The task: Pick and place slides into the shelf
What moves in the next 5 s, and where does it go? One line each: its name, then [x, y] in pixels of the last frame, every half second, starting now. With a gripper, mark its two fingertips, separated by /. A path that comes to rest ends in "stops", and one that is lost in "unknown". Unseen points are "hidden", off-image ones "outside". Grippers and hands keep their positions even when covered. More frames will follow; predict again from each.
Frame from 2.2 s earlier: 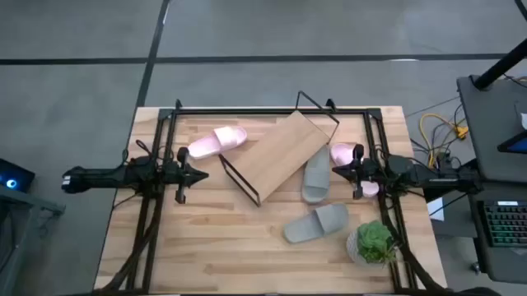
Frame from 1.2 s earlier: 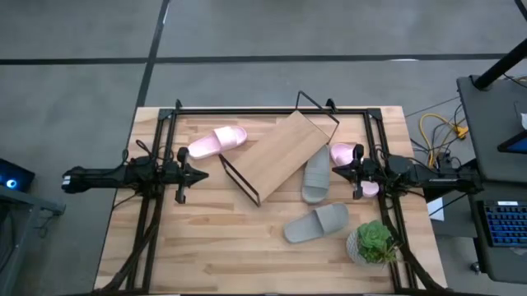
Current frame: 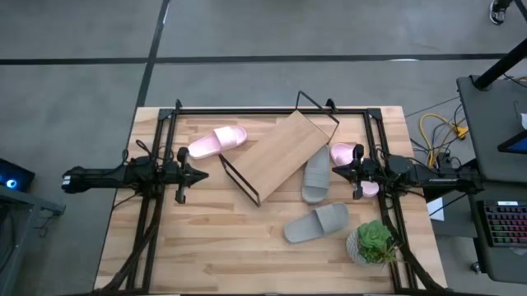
robot's left gripper: [208, 176]/[208, 176] [208, 176]/[208, 176] [208, 176]/[208, 176] [208, 176]/[208, 176] [208, 176]/[208, 176] [208, 166]/[208, 167] [205, 151]/[207, 158] [204, 142]/[207, 148] stops
robot's right gripper: [332, 169]/[332, 169] [332, 169]/[332, 169] [332, 169]/[332, 169] [332, 169]/[332, 169] [332, 168]/[332, 168] [335, 158]/[335, 155] [322, 159]/[323, 151] [320, 152]/[322, 146] [332, 154]/[335, 148] [346, 169]/[347, 164] [349, 174]/[351, 166]

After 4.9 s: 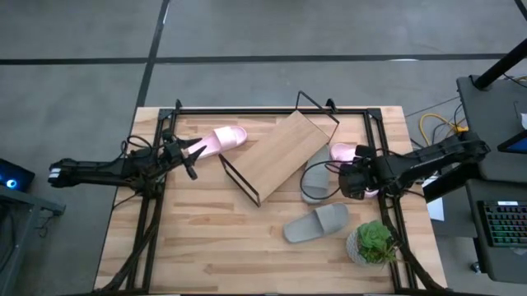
pink slide: [354, 170] [354, 170] [354, 170] [354, 170] [353, 170] [353, 171] [350, 170] [343, 168] [330, 162] [316, 151] [306, 136]
robot's right gripper: [349, 174]/[351, 165] [350, 174]/[350, 166] [350, 171]/[351, 163] [352, 168]/[352, 161] [354, 165]/[354, 160] [354, 162]/[354, 162] [355, 159]/[355, 158] [348, 158]/[348, 158] [331, 151]/[331, 151] [318, 141]/[318, 141] [308, 125]/[308, 125]

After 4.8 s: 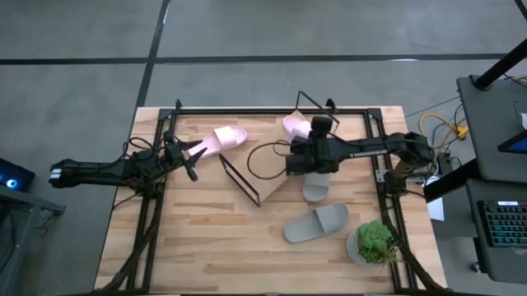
pink slide: [310, 141] [301, 130] [303, 127] [304, 126] [306, 124] [306, 128] stops
robot's right gripper: [313, 130]/[313, 130] [304, 120]/[304, 120] [305, 116]/[305, 116] [304, 117]/[304, 117] [306, 114]/[306, 114] [306, 117]/[306, 117] [306, 116]/[306, 116] [306, 117]/[306, 117] [305, 122]/[305, 120] [309, 123]/[308, 117] [308, 121]/[307, 115]

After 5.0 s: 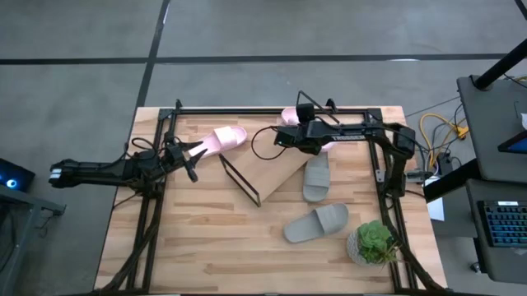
pink slide: [218, 142] [218, 142] [218, 142] [218, 142] [218, 142] [218, 142] [218, 142] [219, 139] [220, 131] [227, 131] [241, 136]
robot's left gripper: [204, 144]/[208, 150] [203, 140]/[207, 145] [203, 137]/[207, 142] [208, 134]/[212, 138] [208, 127]/[212, 128] [214, 133]/[221, 135] [220, 132]/[227, 134] [227, 134]/[227, 134] [226, 126]/[226, 126] [229, 127]/[229, 127] [244, 133]/[244, 133]
robot's right gripper: [308, 121]/[307, 115] [310, 120]/[314, 115] [307, 135]/[310, 131] [303, 139]/[306, 135] [304, 141]/[307, 137] [305, 141]/[307, 138] [305, 141]/[307, 138] [305, 141]/[307, 138] [301, 141]/[303, 137] [287, 158]/[287, 150] [284, 157]/[283, 149]

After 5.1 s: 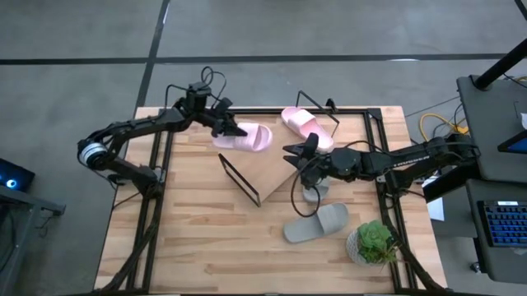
pink slide: [244, 137] [251, 136] [255, 136] [254, 136] [253, 134] [259, 129] [269, 122] [273, 119] [274, 120] [274, 123] [270, 113]
robot's left gripper: [247, 133]/[247, 133] [254, 131]/[254, 131] [257, 132]/[257, 132] [256, 132]/[256, 132] [257, 131]/[257, 131] [257, 120]/[252, 129] [234, 111]/[229, 126] [234, 109]/[235, 123] [241, 107]/[243, 120] [250, 107]/[250, 119] [256, 110]/[256, 115]
robot's right gripper: [284, 156]/[283, 148] [284, 156]/[283, 149] [281, 148]/[277, 140] [274, 142]/[271, 135] [273, 140]/[273, 139] [279, 136]/[278, 135] [291, 134]/[291, 133] [295, 134]/[295, 133] stops

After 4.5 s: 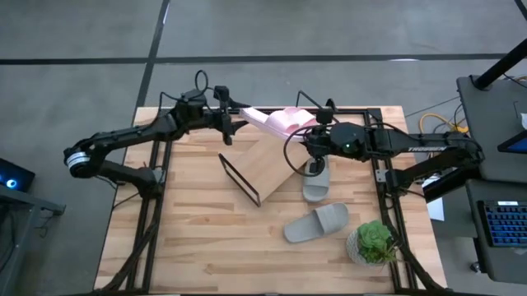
pink slide: [274, 123] [270, 113] [266, 103] [262, 92] [265, 94] [268, 97] [271, 99] [272, 99] [271, 100] [270, 114] [268, 126]
robot's left gripper: [250, 107]/[250, 119] [256, 110]/[256, 115] [242, 98]/[243, 100] [237, 97]/[238, 99] [242, 100]/[242, 102] [244, 103]/[245, 105] [247, 102]/[248, 104] [249, 103]/[249, 105] [242, 96]/[247, 112] [231, 110]/[236, 127] [242, 119]/[243, 136]
robot's right gripper: [295, 137]/[295, 136] [296, 137]/[296, 136] [299, 130]/[301, 123] [293, 127]/[295, 119] [291, 122]/[291, 115] [294, 112]/[294, 100] [291, 112]/[292, 101] [291, 108]/[291, 106] [292, 109]/[293, 107] [292, 126]/[292, 124] [291, 131]/[291, 129]

